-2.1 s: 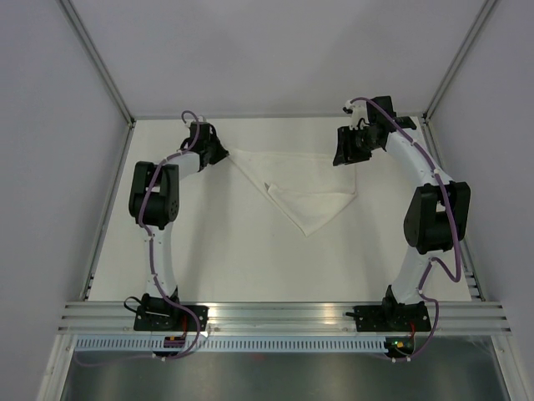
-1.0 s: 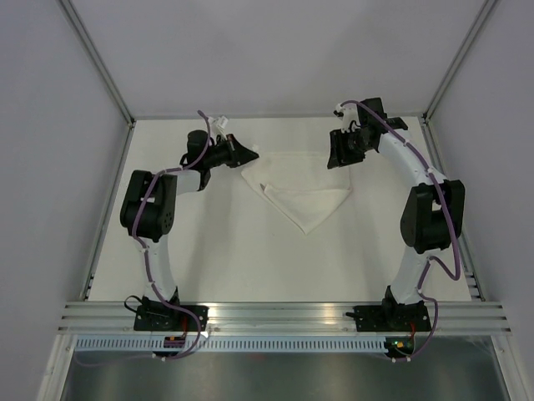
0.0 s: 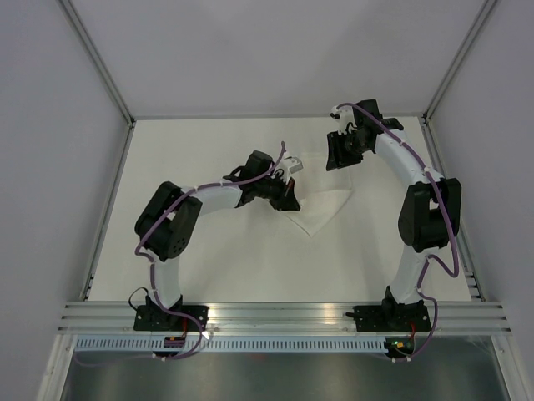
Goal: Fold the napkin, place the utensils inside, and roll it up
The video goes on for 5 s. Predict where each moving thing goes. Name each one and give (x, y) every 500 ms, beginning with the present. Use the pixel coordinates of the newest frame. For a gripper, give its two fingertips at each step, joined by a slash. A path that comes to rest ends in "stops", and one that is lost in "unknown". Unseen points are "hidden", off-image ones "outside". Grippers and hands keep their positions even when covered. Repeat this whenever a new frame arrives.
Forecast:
robot's left gripper: (300, 209)/(300, 209) (303, 222)/(303, 222) (306, 226)/(306, 227) (309, 226)/(314, 234) (293, 176)/(303, 183) (265, 162)/(268, 162) (264, 181)/(264, 181) (269, 197)/(269, 197) (257, 198)/(260, 197) (254, 173)/(263, 172) (245, 164)/(260, 163)
robot's right gripper: (327, 168)/(336, 166) (326, 170)/(335, 168) (326, 171)/(335, 169) (326, 171)/(335, 169) (340, 184)/(350, 182) (354, 209)/(360, 208) (349, 206)/(353, 205) (342, 189)/(346, 188) (345, 184)/(355, 182) (348, 166)/(361, 158) (310, 205)/(316, 191)

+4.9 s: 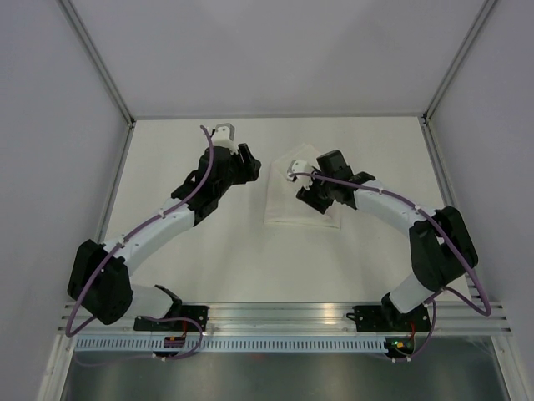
white cloth napkin: (304, 190) (304, 190) (304, 190) (304, 190) (304, 190) (304, 190) (305, 192) (306, 195) (307, 198) stops
robot's left gripper: (245, 165)/(260, 163) (243, 169)/(258, 168) (242, 171)/(258, 169) (243, 174)/(259, 173) (245, 175)/(260, 175) (250, 183)/(261, 184) (271, 207)/(280, 212) (293, 215)/(303, 230) (302, 217)/(307, 234) (304, 212)/(307, 229) (305, 219)/(306, 228)
robot's right gripper: (311, 205)/(318, 190) (305, 222)/(309, 207) (305, 225)/(308, 211) (307, 227)/(309, 217) (307, 223)/(307, 218) (307, 221)/(307, 218) (310, 221)/(310, 220) (311, 225)/(311, 223) stops

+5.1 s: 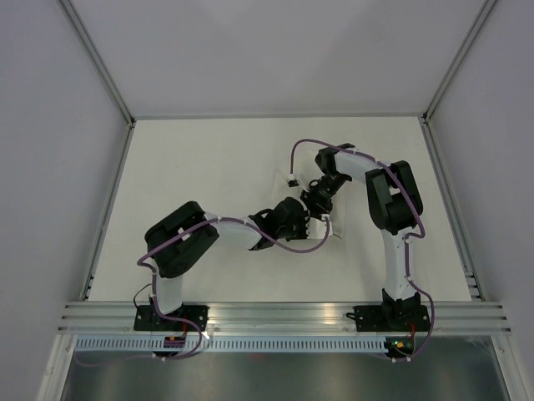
white cloth napkin: (308, 200) (308, 201) (308, 203) (307, 207) (303, 211) (301, 213) (299, 211) (298, 211) (299, 213) (303, 219) (308, 226)
robot's left gripper: (305, 222)/(306, 228) (309, 230)/(309, 231) (313, 234)/(313, 234) (309, 237)/(309, 237) (307, 239)/(307, 239) (305, 242)/(305, 242) (303, 241)/(303, 241) (302, 237)/(302, 238) (279, 205)/(282, 207) (286, 213)/(289, 217) (309, 250)/(311, 257)
robot's right gripper: (311, 228)/(312, 226) (313, 230)/(314, 228) (323, 228)/(325, 221) (341, 218)/(344, 209) (317, 246)/(318, 232) (309, 242)/(308, 231) (307, 241)/(306, 237) (307, 240)/(307, 237) (307, 240)/(307, 238) (311, 252)/(310, 251) (314, 260)/(314, 259)

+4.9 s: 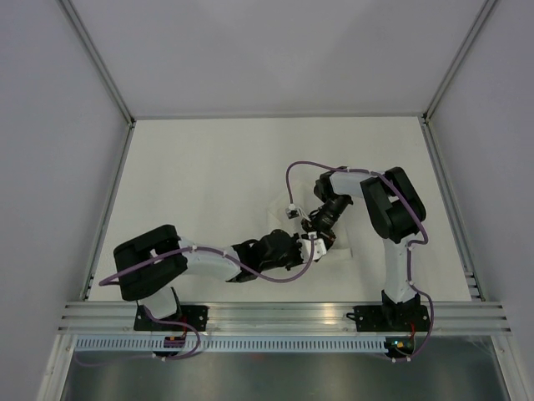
robot's left gripper: (309, 245)/(311, 251) (310, 255)/(312, 264) (315, 260)/(315, 260) (317, 259)/(317, 259) (316, 258)/(316, 258) (312, 257)/(312, 257) (312, 256)/(312, 257) (307, 246)/(309, 249) (290, 221)/(294, 225) (308, 239)/(311, 248) (306, 233)/(310, 250)
robot's right gripper: (314, 260)/(314, 258) (315, 261)/(314, 260) (317, 261)/(316, 260) (320, 257)/(320, 251) (333, 226)/(336, 215) (323, 260)/(323, 242) (313, 258)/(313, 248) (310, 253)/(310, 250) (311, 248)/(311, 246) stops

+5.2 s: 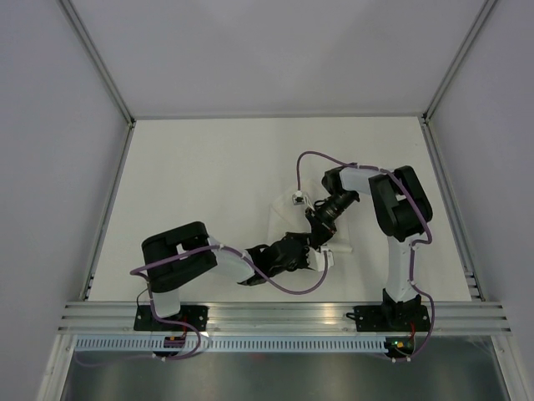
robot's left gripper: (307, 233)/(310, 249) (312, 243)/(313, 249) (315, 246)/(315, 252) (317, 249)/(318, 251) (311, 248)/(311, 249) (311, 249)/(311, 250) (308, 247)/(309, 249) (298, 233)/(301, 237) (279, 215)/(283, 219) (302, 231)/(307, 242) (306, 231)/(310, 247)
robot's right gripper: (312, 249)/(312, 248) (314, 249)/(314, 248) (317, 250)/(317, 247) (324, 240)/(325, 233) (331, 243)/(333, 228) (314, 255)/(315, 238) (310, 249)/(311, 244) (309, 245)/(309, 240) stops

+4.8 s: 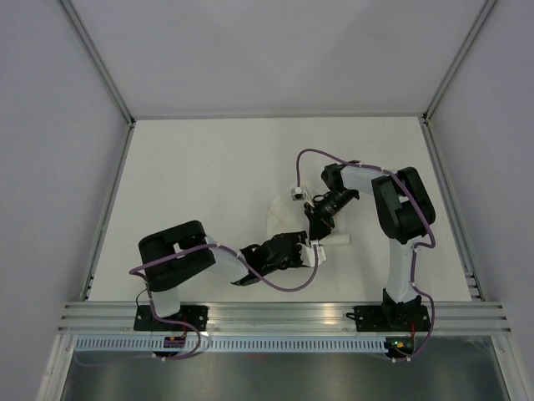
robot's left gripper: (304, 235)/(308, 250) (309, 239)/(310, 243) (311, 240)/(312, 244) (314, 241)/(314, 244) (315, 241)/(315, 243) (314, 240)/(315, 242) (314, 241)/(314, 243) (314, 243)/(314, 244) (308, 237)/(310, 241) (294, 209)/(298, 213) (299, 216)/(307, 227)
robot's right gripper: (310, 243)/(310, 240) (310, 244)/(310, 242) (313, 244)/(313, 240) (317, 244)/(317, 236) (331, 224)/(333, 215) (345, 232)/(349, 217) (320, 249)/(322, 230) (317, 244)/(318, 236) (314, 241)/(315, 237) (314, 235)/(314, 231) (314, 234)/(314, 231)

